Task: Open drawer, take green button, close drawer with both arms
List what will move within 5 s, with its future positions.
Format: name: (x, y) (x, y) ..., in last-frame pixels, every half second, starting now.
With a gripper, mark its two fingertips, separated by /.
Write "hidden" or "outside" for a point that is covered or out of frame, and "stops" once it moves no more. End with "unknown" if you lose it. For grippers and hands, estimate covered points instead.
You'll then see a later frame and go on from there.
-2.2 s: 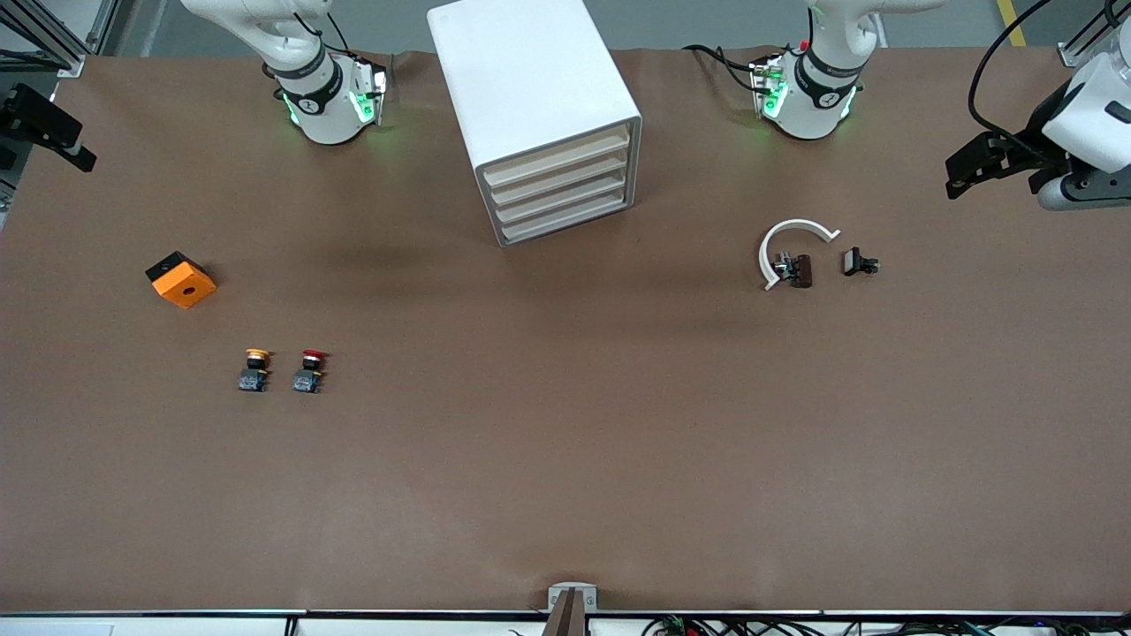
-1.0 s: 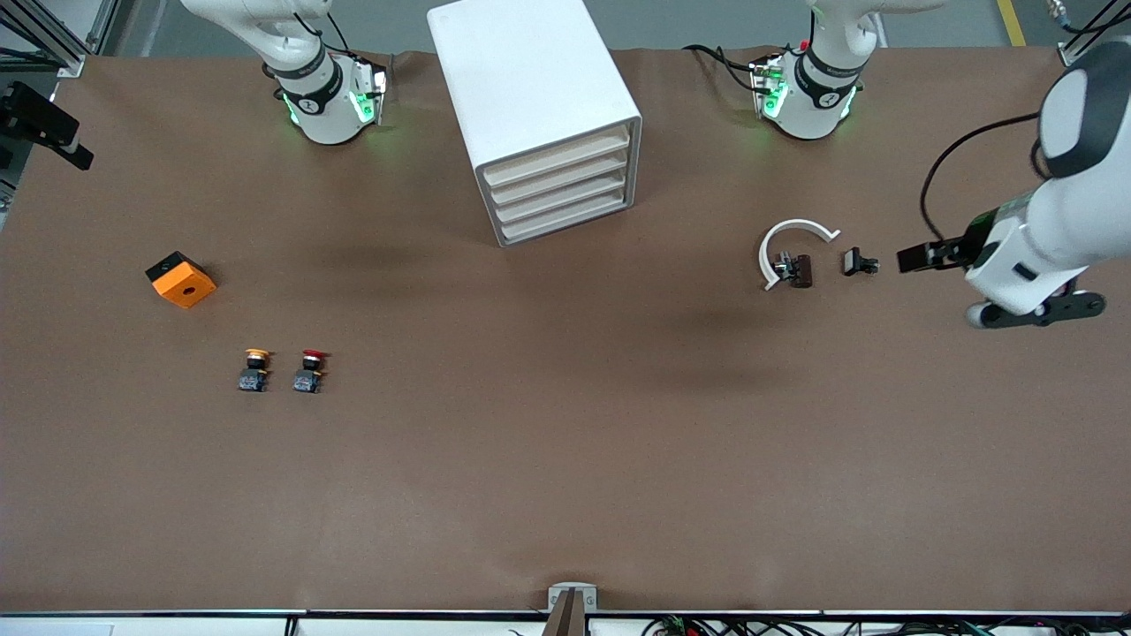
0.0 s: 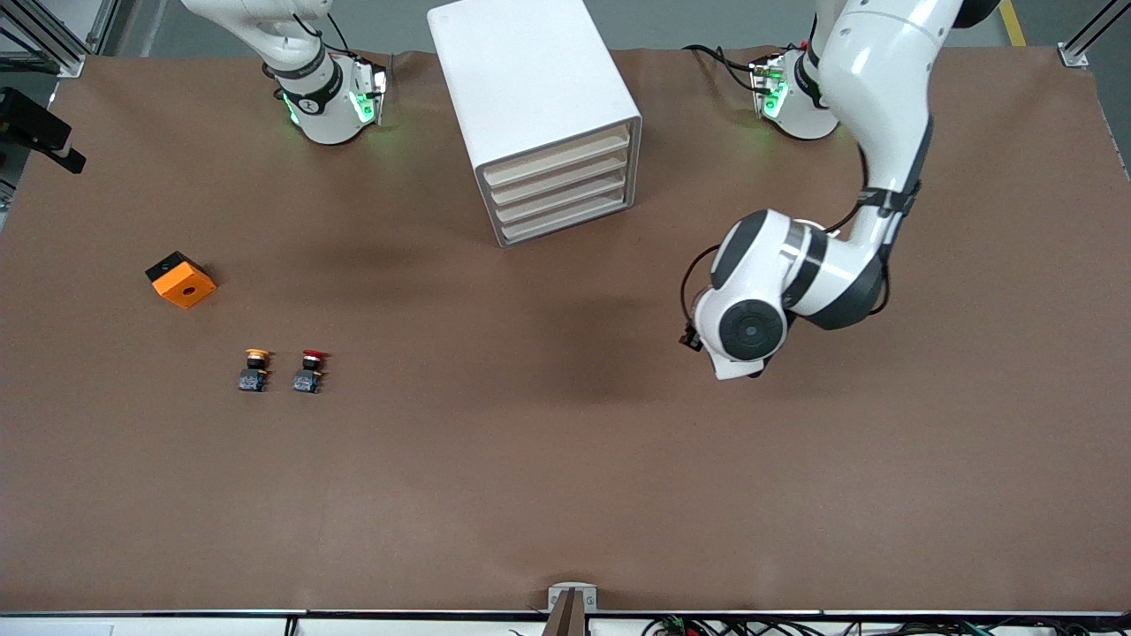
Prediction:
white drawer: (548, 154) (548, 154) (548, 154) (548, 154) (548, 154) (548, 154) (548, 154) (549, 156) (556, 175) (566, 203) (573, 223)
robot's left gripper: (693, 322)/(718, 278) (643, 306)/(655, 262) (611, 287)/(614, 246) (580, 262)/(575, 225) (566, 244)/(557, 214) (557, 216)/(548, 193) (553, 201)/(551, 193) (552, 198)/(551, 194) (564, 221)/(562, 217) (570, 253)/(568, 248) (581, 285)/(576, 268)
robot's right gripper: (6, 165)/(82, 168) (14, 181)/(86, 185) (34, 212)/(104, 216) (45, 223)/(113, 227) (59, 238)/(125, 242) (60, 252)/(124, 258) (54, 253)/(118, 260) (52, 255)/(115, 262) (79, 258)/(139, 276) (170, 247)/(225, 277) (262, 225)/(312, 263)

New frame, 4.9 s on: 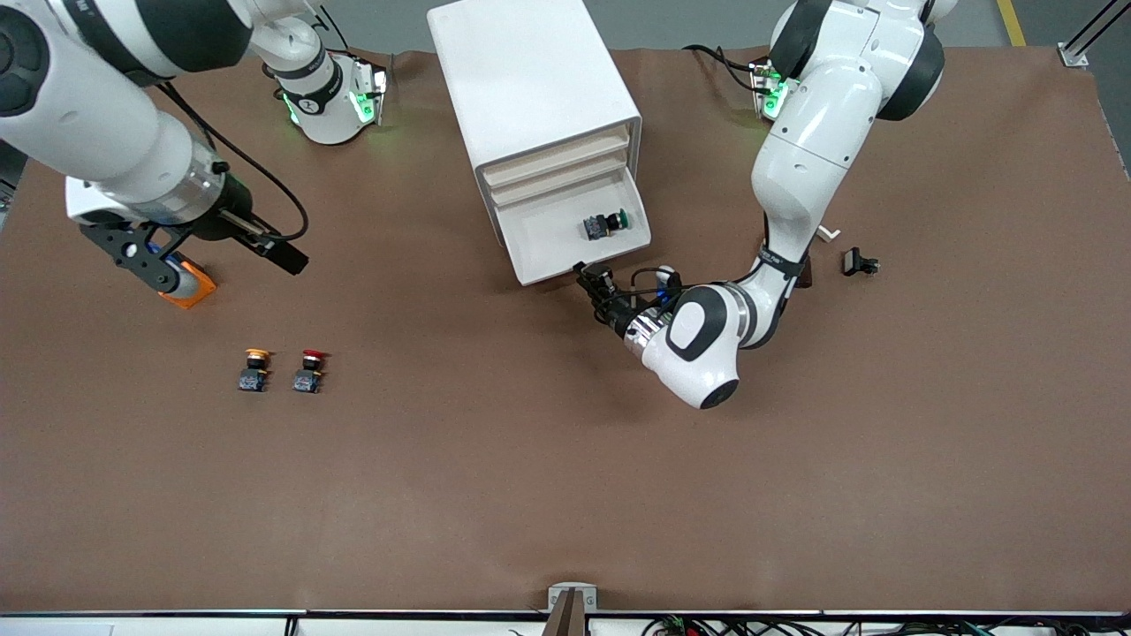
robot's left gripper: (578, 274)/(575, 264) (603, 323)/(593, 286) (690, 359)/(680, 310) (740, 377)/(755, 324) (783, 372)/(824, 327) (848, 347)/(909, 320) (901, 311)/(971, 302) (898, 290)/(966, 287) (906, 277)/(977, 275) (917, 259)/(990, 257) (925, 244)/(999, 242)
robot's right gripper: (247, 229)/(298, 266) (314, 215)/(357, 260) (423, 212)/(455, 262) (494, 219)/(517, 268) (529, 216)/(550, 264) (561, 210)/(584, 254) (586, 199)/(610, 240) (583, 203)/(607, 242) (580, 206)/(604, 245) (580, 207)/(603, 246) (587, 222)/(598, 239)

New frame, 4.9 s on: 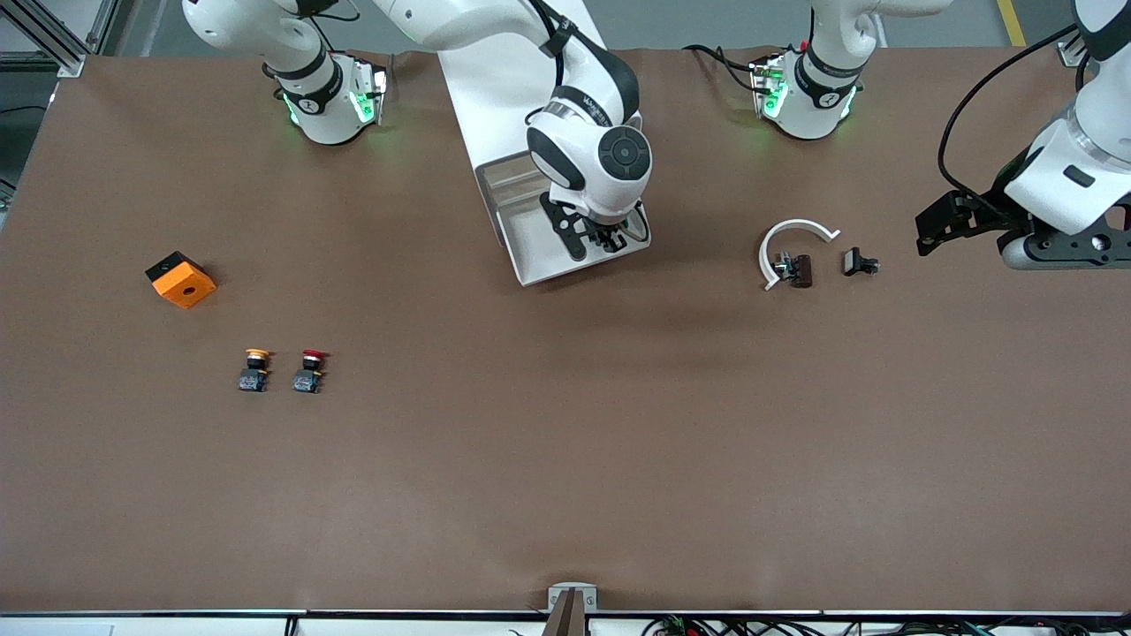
white drawer: (573, 223) (573, 223) (573, 223) (573, 223) (573, 223) (573, 223) (573, 223) (573, 223) (570, 215) (558, 181) (549, 156)
green push button: (606, 224) (611, 234) (590, 253) (520, 272) (449, 308) (399, 334) (362, 345) (345, 353) (354, 362) (362, 367) (365, 371)
robot's left gripper: (923, 249)/(996, 247) (939, 239)/(1013, 236) (935, 239)/(1009, 236) (885, 278)/(953, 278) (789, 320)/(848, 324) (707, 329)/(759, 324) (639, 315)/(687, 306) (601, 293)/(646, 286) (573, 269)/(618, 261) (551, 240)/(595, 234) (539, 216)/(583, 210)
robot's right gripper: (586, 219)/(599, 241) (588, 225)/(599, 242) (571, 251)/(583, 269) (500, 282)/(520, 295) (428, 326)/(451, 332) (390, 359)/(414, 361) (347, 359)/(369, 359) (328, 369)/(350, 370) (337, 376)/(358, 377) (345, 380)/(366, 381) (341, 385)/(362, 386)

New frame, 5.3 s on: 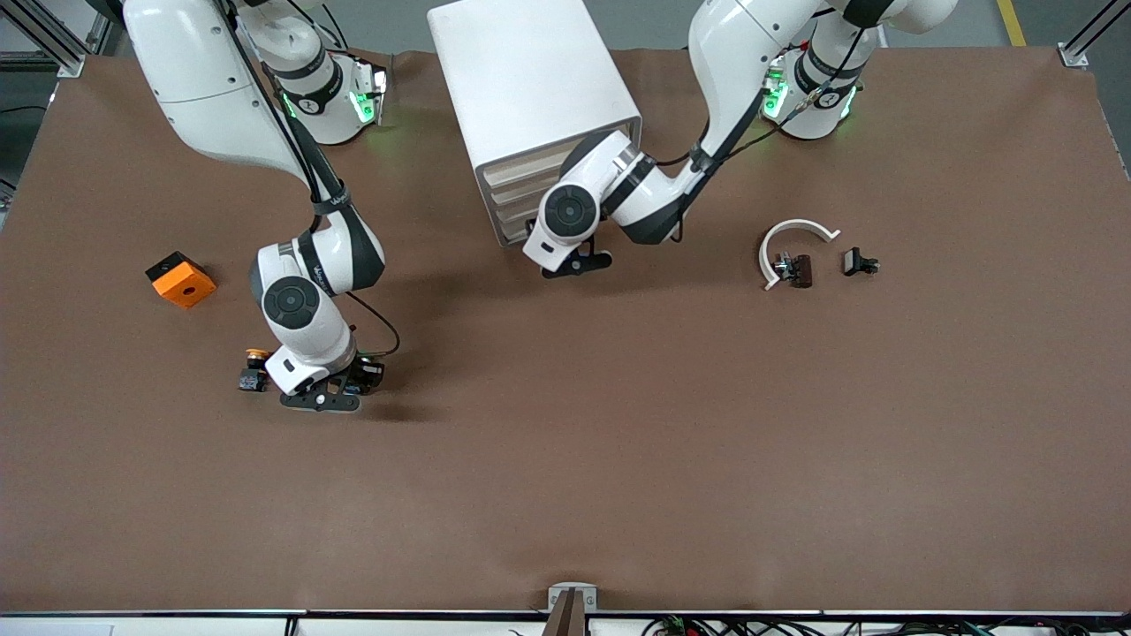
robot's left gripper: (542, 225)/(585, 215) (621, 313)/(666, 295) (752, 358)/(805, 341) (843, 331)/(907, 317) (910, 266)/(987, 259) (951, 216)/(1031, 214) (965, 199)/(1043, 198) (948, 197)/(1025, 198) stops
robot's right gripper: (342, 386)/(363, 387) (342, 388)/(365, 390) (324, 391)/(372, 394) (283, 388)/(337, 390) (215, 363)/(275, 362) (140, 319)/(207, 316) (89, 292)/(160, 291) (61, 280)/(137, 280) (50, 256)/(125, 259) (25, 224)/(104, 223) (12, 219)/(91, 215)

